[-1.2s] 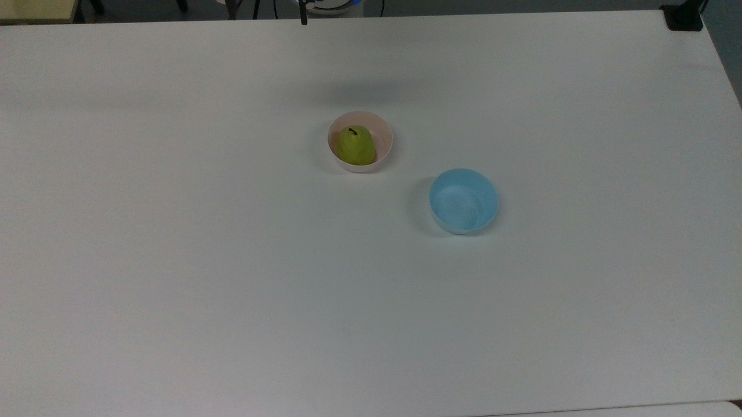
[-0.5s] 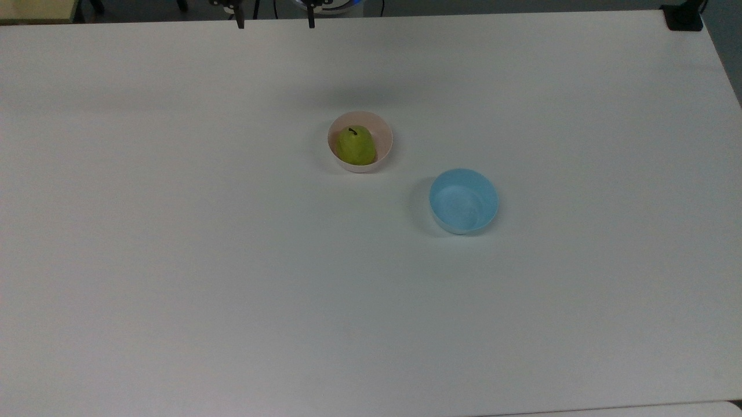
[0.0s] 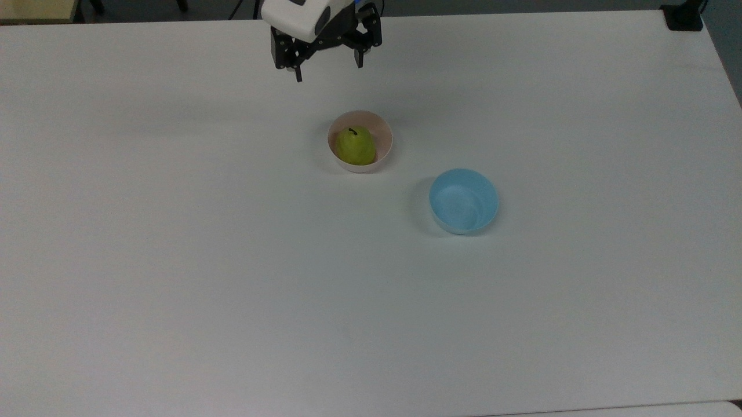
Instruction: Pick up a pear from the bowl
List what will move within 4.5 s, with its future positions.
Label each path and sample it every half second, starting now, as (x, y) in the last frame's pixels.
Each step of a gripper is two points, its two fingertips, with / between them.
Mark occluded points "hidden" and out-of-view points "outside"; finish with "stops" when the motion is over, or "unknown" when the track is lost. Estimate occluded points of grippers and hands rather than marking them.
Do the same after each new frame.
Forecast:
green pear: (357, 146) (357, 146) (357, 146) (363, 145) (361, 134) (318, 121) (252, 129) (214, 143) stops
robot gripper: (299, 81)/(359, 67) (328, 121)/(381, 104) (340, 144)/(384, 129) (348, 152)/(386, 139) (346, 140)/(378, 130) (300, 125)/(337, 117) (233, 131)/(270, 128) (187, 142)/(231, 142) (189, 126)/(249, 126) (224, 91)/(291, 94)

